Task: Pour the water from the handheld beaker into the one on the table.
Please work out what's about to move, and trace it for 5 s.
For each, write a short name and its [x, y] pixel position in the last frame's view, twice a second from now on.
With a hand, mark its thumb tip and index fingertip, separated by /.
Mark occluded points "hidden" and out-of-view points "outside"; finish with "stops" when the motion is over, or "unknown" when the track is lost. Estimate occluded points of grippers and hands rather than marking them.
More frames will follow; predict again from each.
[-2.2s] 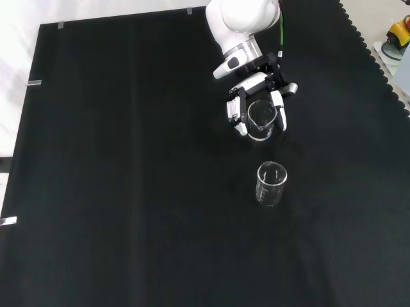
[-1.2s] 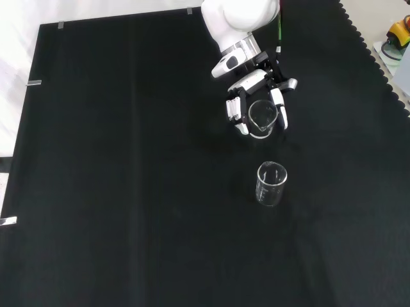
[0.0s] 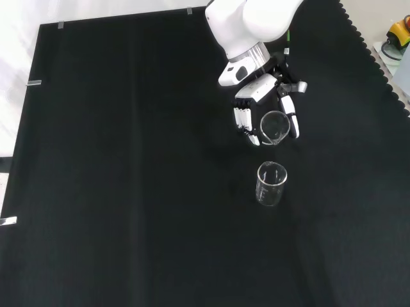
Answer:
clear glass beaker: [274, 128] [273, 131] [272, 135] [271, 138] [272, 141] [273, 143] [273, 144] stops
white five-fingered robot hand: [295, 136]/[259, 144] [294, 140]/[258, 147] [293, 143]/[256, 150] [292, 146]/[255, 152] [293, 148]/[256, 154] [293, 149]/[257, 155] [293, 150]/[257, 155] stops

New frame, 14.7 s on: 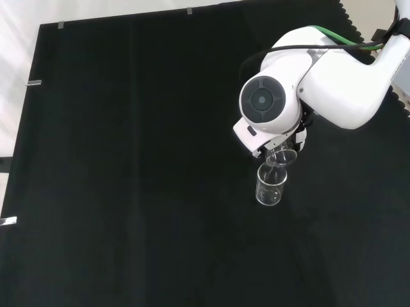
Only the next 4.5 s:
clear glass beaker: [280, 149] [281, 147] [283, 150] [286, 152] [284, 152] [283, 151] [281, 144] [278, 134] [274, 120] [272, 114]
white five-fingered robot hand: [299, 150]/[261, 156] [299, 148]/[262, 154] [301, 150]/[265, 157] [304, 152]/[267, 159] [302, 152]/[266, 158] [302, 151]/[265, 157] [300, 146]/[262, 152] [299, 138]/[259, 143] [297, 129]/[258, 131] [293, 125]/[254, 125]

